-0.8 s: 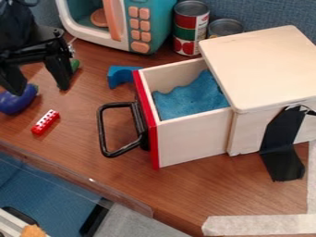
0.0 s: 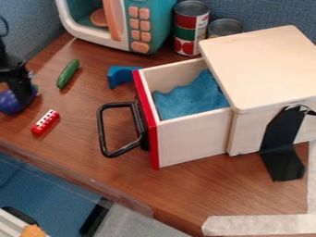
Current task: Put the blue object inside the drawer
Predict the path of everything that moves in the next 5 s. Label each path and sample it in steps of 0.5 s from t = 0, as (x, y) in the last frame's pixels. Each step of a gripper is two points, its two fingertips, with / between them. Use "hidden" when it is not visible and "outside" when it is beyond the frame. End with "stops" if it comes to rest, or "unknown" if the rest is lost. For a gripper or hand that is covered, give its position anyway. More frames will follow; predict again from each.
blue toy eggplant: (16, 99) (16, 99) (16, 99) (15, 97) (11, 86) (7, 75) (29, 68) (88, 69) (147, 70) (159, 80) (171, 91)
black robot gripper: (0, 110)/(27, 104) (0, 107)/(26, 103) (0, 105)/(25, 102) (0, 101)/(24, 99) (0, 92)/(25, 90) (0, 83)/(25, 80) (22, 77)/(49, 75) (76, 76)/(108, 77) (130, 75)/(167, 78) (140, 81)/(178, 84) (149, 87)/(189, 90)

